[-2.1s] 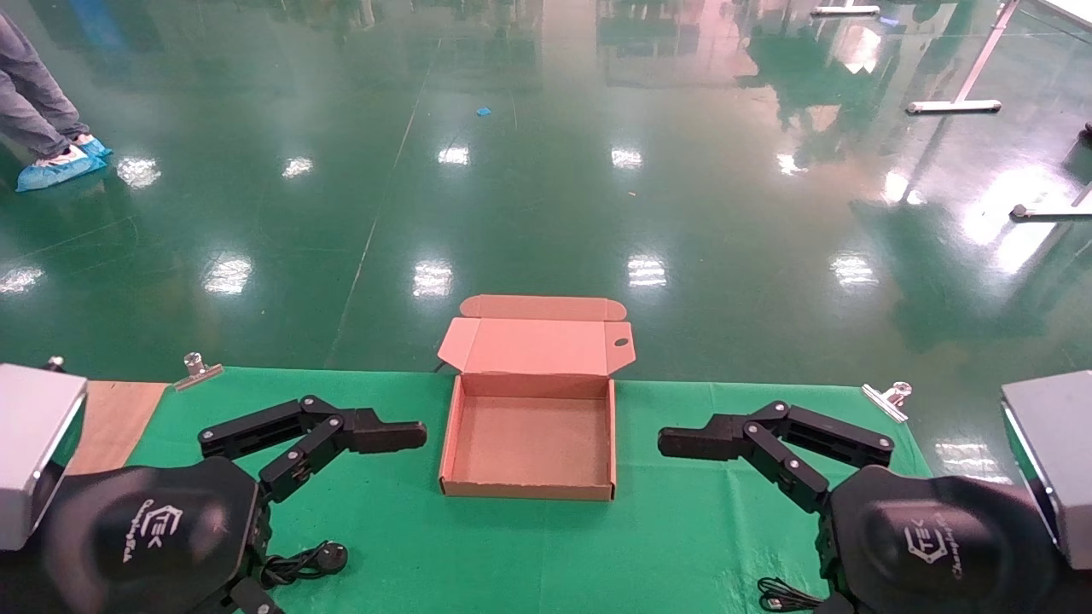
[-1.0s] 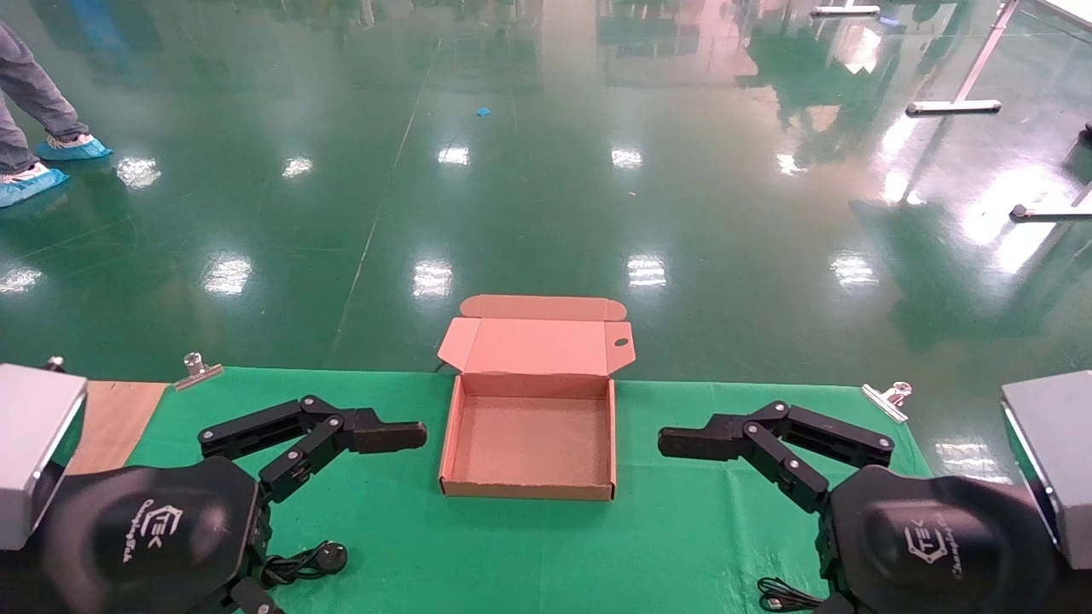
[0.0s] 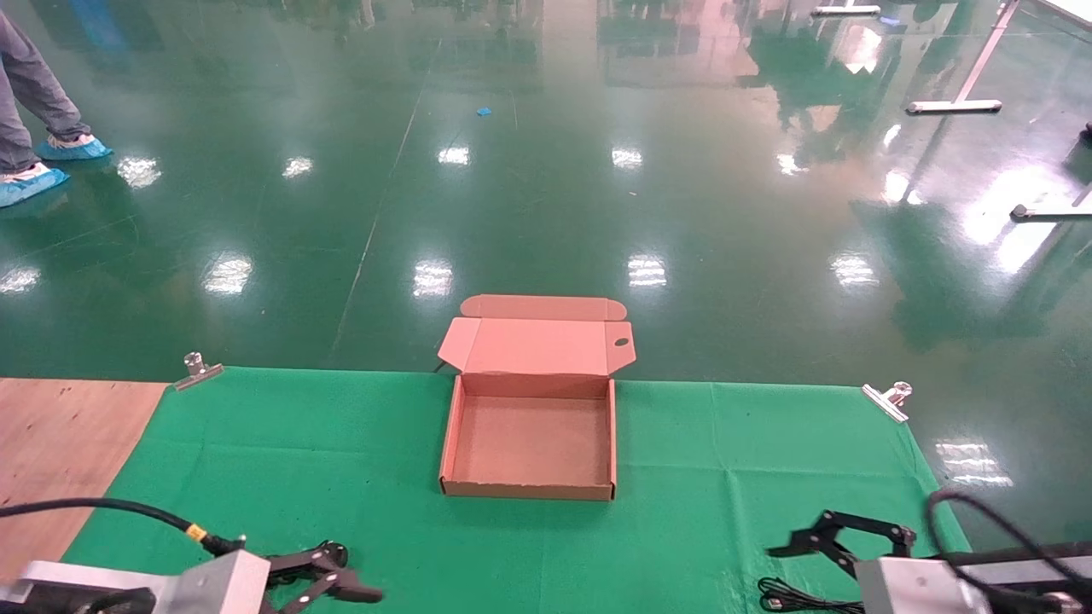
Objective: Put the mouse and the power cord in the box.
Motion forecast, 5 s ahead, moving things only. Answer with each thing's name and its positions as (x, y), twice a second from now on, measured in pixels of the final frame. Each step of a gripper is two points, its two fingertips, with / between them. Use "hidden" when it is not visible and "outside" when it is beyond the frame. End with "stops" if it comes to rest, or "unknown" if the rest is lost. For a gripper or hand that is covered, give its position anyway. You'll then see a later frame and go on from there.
black power cord: (273, 570) (273, 570) (273, 570) (273, 570) (273, 570) (273, 570) (270, 581) (268, 589) (268, 568) (284, 497) (340, 382)
black wired mouse: (848, 605) (848, 605) (848, 605) (848, 605) (848, 605) (848, 605) (849, 608) (853, 611) (863, 596) (858, 538) (761, 403)
robot's left gripper: outside/(368, 597) outside/(291, 568) outside/(263, 553) outside/(256, 547) outside/(255, 547) outside/(257, 558) (249, 609)/(256, 578) (254, 606)/(258, 591) (258, 578)/(262, 563) (284, 500)/(288, 486) (345, 384)/(350, 371)
robot's right gripper: outside/(775, 588) outside/(835, 584) outside/(815, 576) outside/(807, 575) outside/(814, 577) outside/(814, 588) outside/(817, 610) outside (822, 607)/(820, 601) (808, 514)/(807, 509) (746, 386)/(745, 382)

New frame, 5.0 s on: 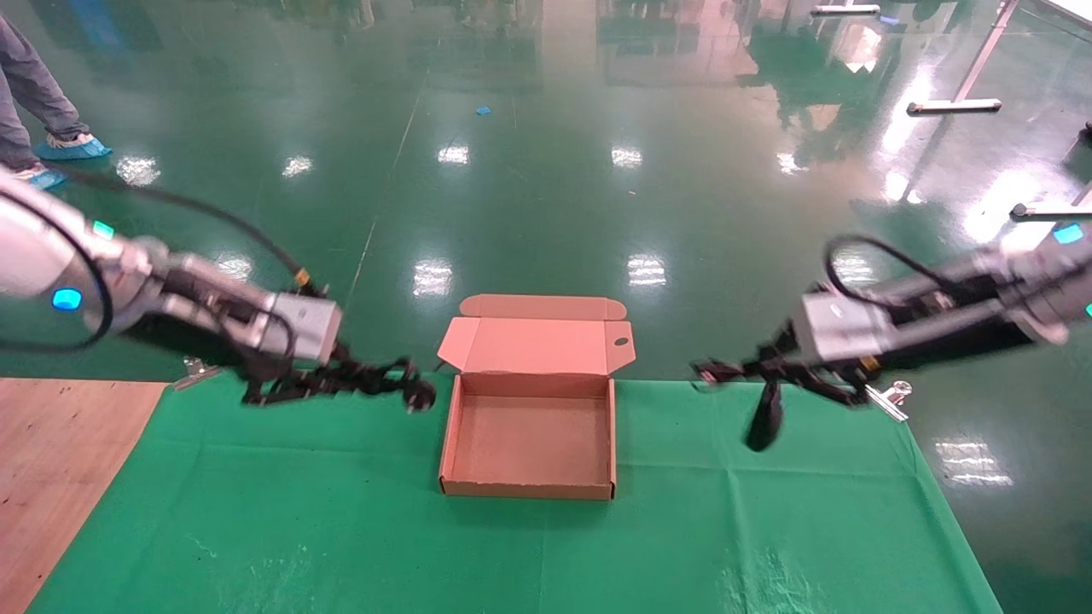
black power cord: (340, 382) (394, 336) (444, 306) (478, 344) (512, 382) (529, 406) (534, 421) (535, 436) stops
black wired mouse: (761, 403) (683, 369) (628, 347) (663, 366) (698, 386) (715, 400) (714, 406) (673, 398) (592, 385) (586, 396) (580, 406)
robot's left gripper: (345, 384)/(350, 371) (409, 304)/(414, 291) (438, 298)/(443, 286) (491, 313)/(495, 303) (515, 375)/(518, 365) (522, 418)/(525, 408) (526, 426)/(529, 412) (537, 425)/(537, 390) (496, 410)/(486, 342) (381, 407)/(357, 323) (361, 426)/(335, 344)
robot's right gripper: (746, 386)/(745, 382) (635, 309)/(634, 305) (589, 316)/(589, 312) (630, 339)/(629, 335) (686, 365)/(685, 361) (712, 380)/(711, 376) (710, 390)/(709, 386) (676, 382)/(675, 378) (586, 369)/(585, 365) (533, 377)/(533, 373) (546, 377)/(546, 374)

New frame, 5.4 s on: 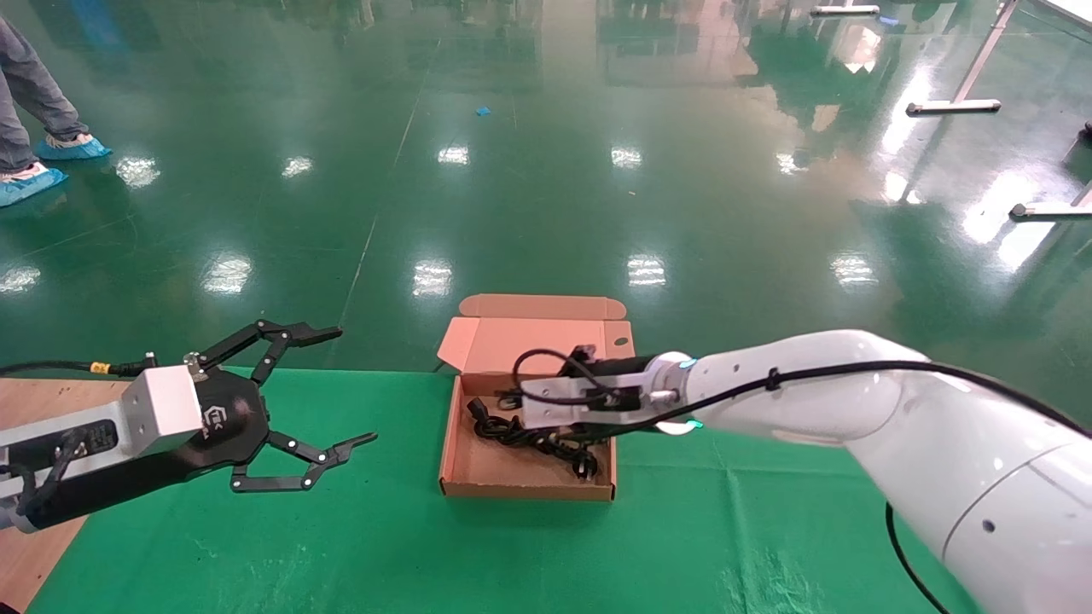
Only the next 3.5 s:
robot's left gripper: (365, 429)/(340, 348) (364, 429)/(340, 348) (365, 429)/(340, 348) (366, 429)/(341, 348) (378, 433)/(353, 347) (391, 451)/(370, 353) (399, 492)/(385, 378) (403, 574)/(402, 431)
robot's right gripper: (541, 409)/(541, 406) (523, 443)/(522, 439) (523, 450)/(522, 439) (525, 459)/(523, 426) (514, 501)/(521, 441) (512, 519)/(533, 443) (547, 526)/(572, 436) (632, 596)/(642, 461)

